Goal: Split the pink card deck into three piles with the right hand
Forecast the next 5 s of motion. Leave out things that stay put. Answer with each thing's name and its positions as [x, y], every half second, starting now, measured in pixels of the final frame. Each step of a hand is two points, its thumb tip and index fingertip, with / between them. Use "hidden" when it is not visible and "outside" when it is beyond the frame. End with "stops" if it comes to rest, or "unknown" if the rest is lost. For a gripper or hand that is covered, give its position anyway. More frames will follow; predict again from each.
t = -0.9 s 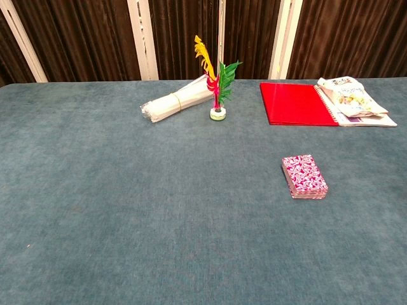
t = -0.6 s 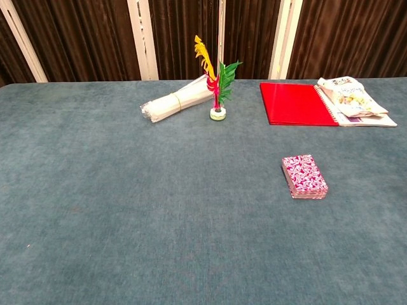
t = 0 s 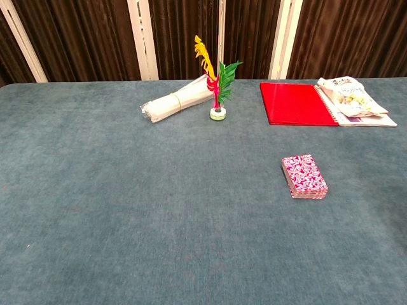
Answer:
pink card pile: [305, 175] [305, 175] [305, 175] [305, 175] [305, 175] [301, 175] [330, 160] [355, 170] [360, 175] stops
right robot hand: outside [371, 194]/[333, 126] [324, 198]/[294, 140] [318, 196]/[292, 147] [313, 194]/[292, 154] [310, 194]/[291, 155] [340, 180]/[321, 140] [366, 188]/[347, 150] [366, 194]/[340, 143] [332, 196]/[303, 142] [314, 199]/[290, 152]

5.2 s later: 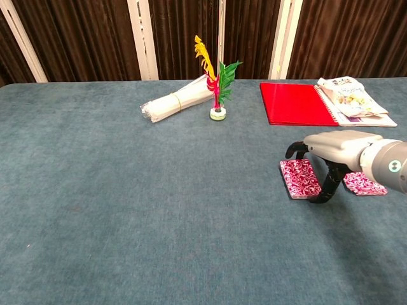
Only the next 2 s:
pink card pile: [301, 179] [300, 181] [289, 174] [261, 176] [243, 184]
right robot hand: [310, 200]/[287, 157] [307, 200]/[289, 161] [296, 195]/[277, 154] [269, 197]/[249, 151] [254, 203]/[231, 147]

